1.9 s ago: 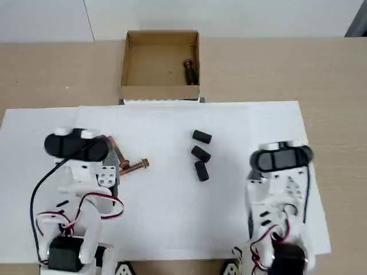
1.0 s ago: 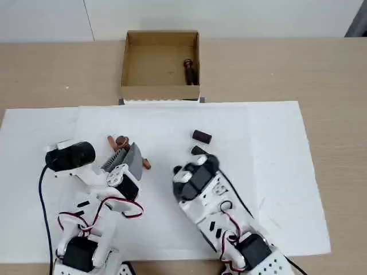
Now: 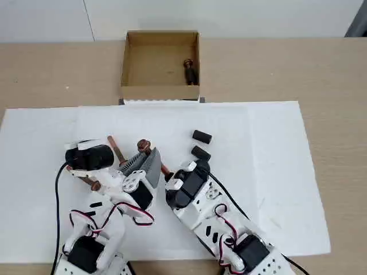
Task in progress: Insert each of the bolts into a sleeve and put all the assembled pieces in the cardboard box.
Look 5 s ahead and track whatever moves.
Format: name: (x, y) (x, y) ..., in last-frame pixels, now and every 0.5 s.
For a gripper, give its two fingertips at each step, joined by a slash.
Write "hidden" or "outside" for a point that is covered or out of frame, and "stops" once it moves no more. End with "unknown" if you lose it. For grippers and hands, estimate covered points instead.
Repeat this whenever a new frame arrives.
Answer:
copper flange bolt: (156, 159) (164, 165) (171, 180) (176, 185) (177, 185) (186, 177) hidden hidden (205, 87) (186, 71) (176, 69)
black sleeve: (174, 181) (175, 181) hidden (174, 183) (174, 182) (184, 174) hidden hidden (205, 85) (186, 68) hidden
left gripper: (144, 152)/(155, 148) (154, 158)/(165, 154) (161, 172)/(172, 171) (162, 171)/(175, 179) (153, 163)/(172, 176) (147, 155)/(154, 156) (107, 155)/(114, 155) stops
right gripper: (170, 186)/(179, 178) (171, 186)/(180, 178) (169, 187)/(178, 178) (170, 187)/(179, 178) (170, 186)/(179, 178) (179, 178)/(189, 171) (209, 167)/(221, 162) (204, 129)/(216, 125) (199, 90)/(211, 87) (181, 73)/(193, 69) (172, 68)/(185, 65)

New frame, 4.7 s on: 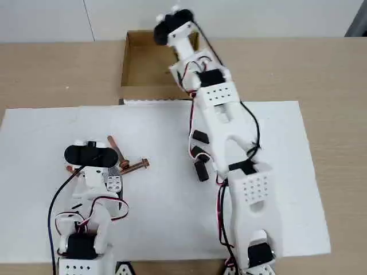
copper flange bolt: (179, 65) (174, 72) (178, 72) stops
black sleeve: (179, 62) hidden hidden (180, 69) hidden (180, 69) stops
right gripper: (174, 66)/(186, 62) (170, 70)/(184, 67) (174, 73)/(188, 69) (180, 85)/(195, 81) (186, 114)/(201, 109) (190, 146)/(206, 140) (192, 167)/(208, 161) (194, 172)/(209, 166) (197, 173)/(209, 168) (205, 170)/(217, 166) (225, 162)/(237, 160)

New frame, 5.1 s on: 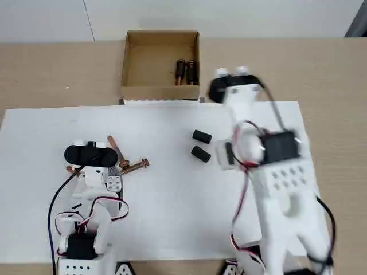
copper flange bolt: (131, 169) (131, 169) (131, 169) (131, 169) (131, 169) hidden hidden hidden (138, 142) (126, 141) (116, 148)
black sleeve: hidden hidden hidden hidden (271, 168) (271, 168) (272, 167) (275, 163) (279, 163) (277, 169) hidden
left gripper: (107, 156)/(115, 157) (103, 153)/(111, 154) (97, 141)/(106, 144) (118, 152)/(123, 160) (125, 158)/(133, 172) (128, 162)/(134, 174) (131, 161)/(135, 170) (134, 147)/(140, 156) (134, 136)/(143, 143) (122, 135)/(132, 138) (110, 141)/(123, 140)
right gripper: (229, 161)/(241, 159) (262, 168)/(275, 170) (266, 171)/(278, 174) (265, 168)/(278, 171) (265, 167)/(277, 170) (265, 167)/(277, 170) (265, 167)/(278, 170) (268, 164)/(280, 167) (271, 165)/(285, 168) (269, 167)/(283, 168) (233, 164)/(246, 162)

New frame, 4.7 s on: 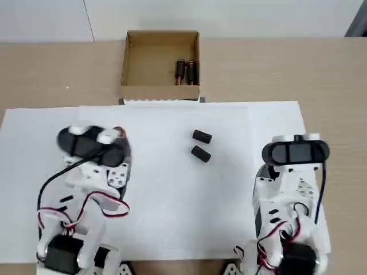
copper flange bolt: (118, 143) (114, 151) (127, 153) (141, 155) (153, 158) (162, 166) (168, 176) (171, 178) (173, 180) (207, 165) (229, 156)
black sleeve: (274, 171) hidden hidden hidden (171, 176) (172, 176) (172, 176) (172, 176) (172, 176) (205, 162) (228, 153)
left gripper: (114, 136)/(126, 138) (108, 144)/(121, 141) (118, 146)/(131, 142) (129, 147)/(141, 143) (140, 150)/(152, 145) (149, 156)/(162, 153) (153, 164)/(167, 162) (147, 157)/(165, 157) (141, 150)/(164, 152) (116, 147)/(127, 148) (107, 148)/(115, 149)
right gripper: (266, 166)/(280, 167) (212, 163)/(223, 159) (195, 169)/(206, 163) (178, 175)/(189, 167) (165, 179)/(176, 170) (166, 180)/(177, 171) (166, 180)/(177, 171) (165, 180)/(177, 171) (165, 180)/(177, 171) (200, 166)/(211, 160) (222, 156)/(234, 152)

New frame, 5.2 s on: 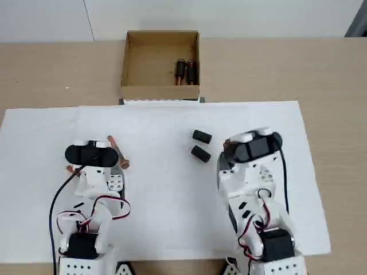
copper flange bolt: (231, 154) (220, 103) hidden hidden hidden hidden hidden (170, 78) hidden (170, 78) (170, 78)
black sleeve: (230, 151) (219, 100) hidden hidden hidden hidden hidden (170, 78) hidden (170, 78) (170, 78)
right gripper: (223, 155)/(236, 151) (212, 105)/(225, 102) (197, 83)/(209, 80) (178, 81)/(190, 76) (163, 79)/(175, 73) (162, 80)/(177, 73) (167, 83)/(182, 77) (177, 101)/(192, 95) (186, 132)/(201, 124) (192, 155)/(202, 144) (194, 157)/(202, 146)

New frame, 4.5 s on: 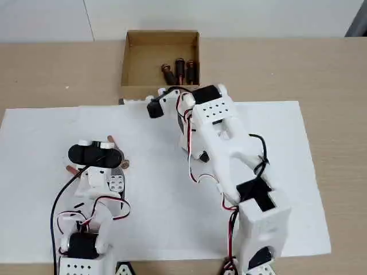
left gripper: (110, 149)/(118, 150) (110, 149)/(118, 150) (108, 150)/(116, 150) (99, 152)/(108, 153) (90, 155)/(99, 156) (77, 152)/(85, 152) (63, 141)/(72, 141) (61, 138)/(71, 141) (64, 146)/(72, 152) (69, 154)/(70, 164) (75, 163)/(69, 175)
right gripper: (192, 155)/(202, 144) (194, 157)/(202, 146) (200, 159)/(207, 149) (220, 163)/(229, 157) (239, 167)/(251, 164) (256, 170)/(268, 169) (263, 170)/(275, 170) stops

